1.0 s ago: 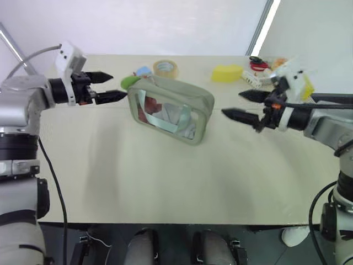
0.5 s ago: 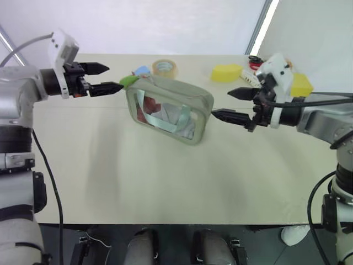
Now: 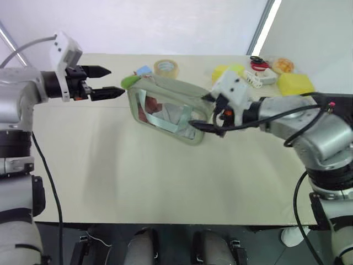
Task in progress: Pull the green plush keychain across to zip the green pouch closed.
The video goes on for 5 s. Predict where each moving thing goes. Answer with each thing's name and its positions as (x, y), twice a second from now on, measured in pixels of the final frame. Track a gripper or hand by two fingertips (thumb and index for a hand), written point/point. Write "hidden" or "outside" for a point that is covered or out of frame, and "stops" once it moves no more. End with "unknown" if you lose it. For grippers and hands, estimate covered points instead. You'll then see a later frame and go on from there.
green pouch with clear window: (171, 109) (178, 113) (179, 113) (175, 113) (166, 112) (166, 116) stops
green plush keychain: (131, 82) (138, 92) (138, 94) (134, 94) (126, 94) (124, 101) (124, 104) (121, 102) (123, 102) (134, 99) (145, 96)
left gripper: (111, 72)/(125, 91) (115, 79)/(128, 98) (116, 79)/(129, 97) (116, 77)/(130, 96) (116, 76)/(130, 95) (114, 77)/(129, 96) (115, 75)/(129, 94) (97, 78)/(111, 98) (113, 97)/(126, 115) (126, 94)/(137, 113) (139, 92)/(149, 110)
right gripper: (201, 98)/(188, 123) (215, 108)/(210, 113) (207, 105)/(203, 111) (193, 103)/(188, 109) (178, 103)/(174, 109) (180, 106)/(176, 112) (183, 103)/(176, 121) (205, 101)/(197, 122) (201, 110)/(196, 115) (199, 109)/(195, 115) (198, 108)/(194, 114)
human hand: outside outside outside outside (332, 102)/(336, 106) outside outside outside (338, 106)/(342, 110) outside outside

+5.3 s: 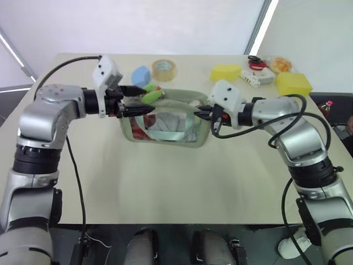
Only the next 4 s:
green plush keychain: (152, 94) (154, 94) (155, 94) (156, 94) (156, 93) (188, 83) (235, 83) (223, 119) (217, 129)
left gripper: (147, 91)/(156, 108) (135, 93)/(146, 110) (128, 103)/(136, 111) (125, 106)/(133, 112) (125, 106)/(133, 112) (126, 106)/(133, 111) (129, 106)/(136, 111) (129, 106)/(137, 112) (128, 103)/(135, 114)
right gripper: (197, 108)/(193, 113) (198, 107)/(193, 115) (198, 106)/(194, 117) (195, 99)/(190, 116) (166, 93)/(163, 106) (189, 78)/(184, 87) (237, 80)/(232, 84) (222, 115)/(218, 119) (233, 105)/(220, 121)

